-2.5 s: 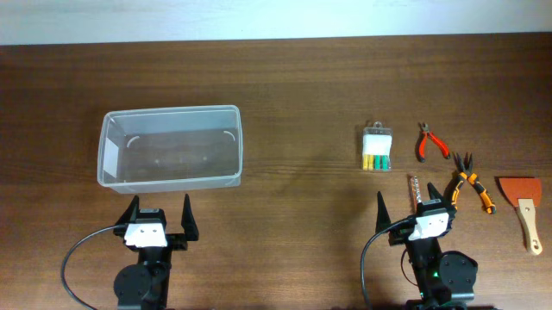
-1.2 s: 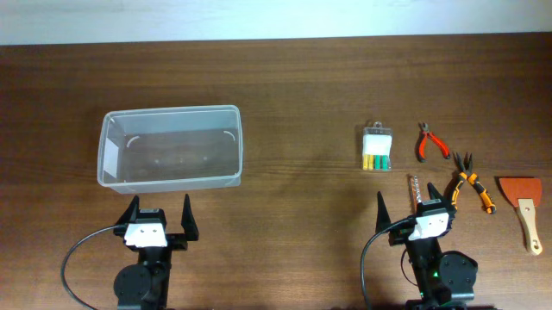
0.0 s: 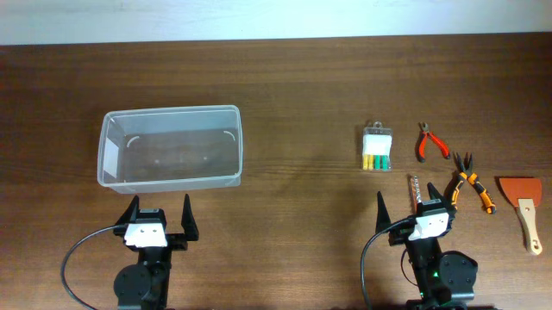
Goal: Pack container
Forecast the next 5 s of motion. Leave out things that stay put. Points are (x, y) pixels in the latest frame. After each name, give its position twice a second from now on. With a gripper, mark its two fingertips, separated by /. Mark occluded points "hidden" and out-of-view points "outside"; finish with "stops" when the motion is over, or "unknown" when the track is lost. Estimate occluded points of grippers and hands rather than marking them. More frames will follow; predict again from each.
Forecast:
right gripper: (379, 191)/(430, 183) (379, 191)/(430, 183) (379, 191)/(430, 183) (379, 191)/(430, 183) (373, 193)/(423, 180) (367, 195)/(416, 177) (364, 199)/(412, 180) (368, 184)/(418, 163) (358, 165)/(406, 146) (339, 129)/(392, 116) (300, 135)/(351, 121)

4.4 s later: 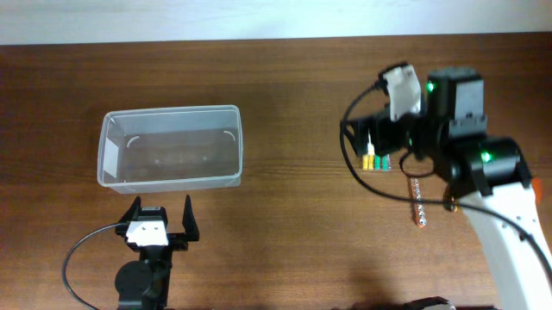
clear plastic container: (171, 148) (171, 148) (171, 148) (171, 148) (171, 148) (171, 148) (171, 148) (171, 148) (172, 148) (172, 148) (192, 148)
left gripper: (138, 196)/(188, 195) (128, 198)/(182, 196) (110, 181)/(171, 180) (85, 165)/(148, 164) (74, 169)/(134, 168) (74, 174)/(133, 173) stops
right gripper: (347, 127)/(400, 115) (307, 134)/(359, 120) (270, 143)/(320, 125) (245, 147)/(293, 128) (228, 151)/(274, 134) (222, 154)/(266, 138) (225, 153)/(264, 139) (229, 152)/(259, 141) (233, 151)/(252, 145) (238, 151)/(246, 148) (256, 147)/(262, 146)

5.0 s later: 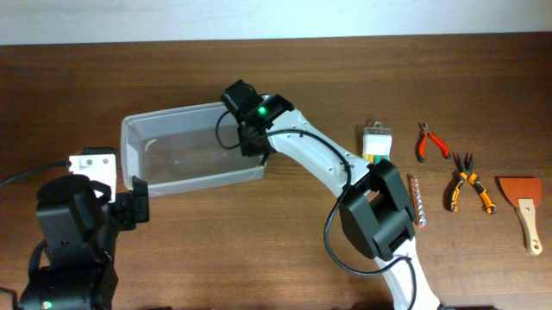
clear plastic container: (192, 148) (226, 136) (268, 133) (279, 139) (274, 146) stops
right gripper: (256, 147)/(262, 146) (289, 136)/(295, 135) (330, 127)/(336, 126) (343, 130)/(349, 129) (340, 136)/(346, 136) (334, 137)/(340, 136) (336, 141)/(342, 141) (337, 145)/(343, 145) (330, 146)/(353, 145) (333, 116)/(379, 110) (374, 107)/(426, 108)

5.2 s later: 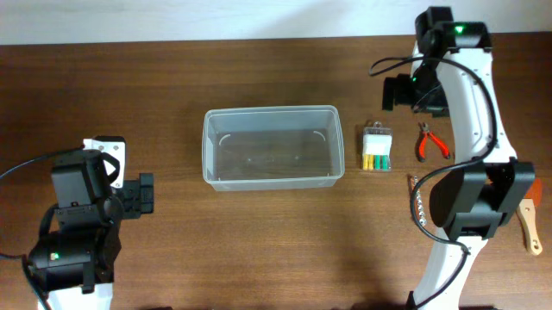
clear pack of yellow and green pieces: (377, 148) (377, 148) (377, 148) (377, 148) (377, 148) (377, 148) (381, 145) (389, 121) (358, 96) (337, 110) (317, 126)
right gripper: (388, 105)/(442, 108) (367, 133)/(416, 136) (362, 141)/(410, 144) (362, 142)/(409, 145) (362, 144)/(407, 147) (364, 143)/(403, 145) (368, 139)/(397, 141) (375, 115)/(405, 116) (344, 92)/(377, 89) (323, 106)/(355, 103) (302, 123)/(334, 120)

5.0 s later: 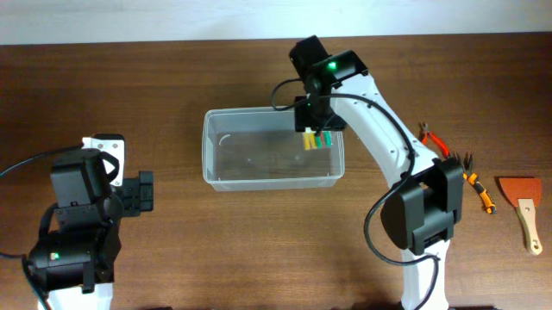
clear pack of yellow and green pieces: (316, 127) (318, 133) (310, 142) (310, 148) (304, 152) stops
right gripper: (301, 124)/(332, 121) (304, 129)/(334, 127) (297, 138)/(327, 135) (295, 144)/(325, 142) (292, 145)/(328, 143) (319, 106)/(367, 107) (372, 92)/(424, 98) (428, 109)/(477, 125) (418, 124)/(466, 139) (414, 126)/(464, 139) (412, 127)/(462, 140)

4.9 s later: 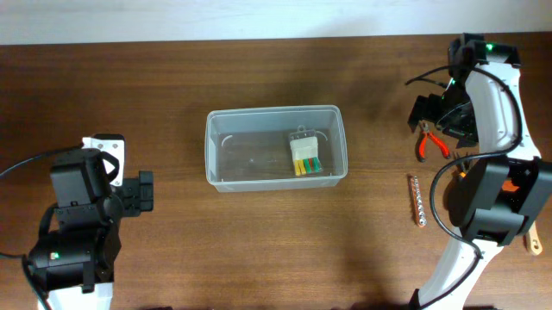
right gripper: (413, 126)/(463, 139) (409, 133)/(459, 142) (406, 140)/(455, 146) (403, 143)/(452, 149) (402, 141)/(450, 147) (401, 139)/(448, 145) (399, 138)/(447, 143) (399, 141)/(445, 146) (408, 142)/(443, 146) (414, 142)/(439, 145) (417, 142)/(436, 145)

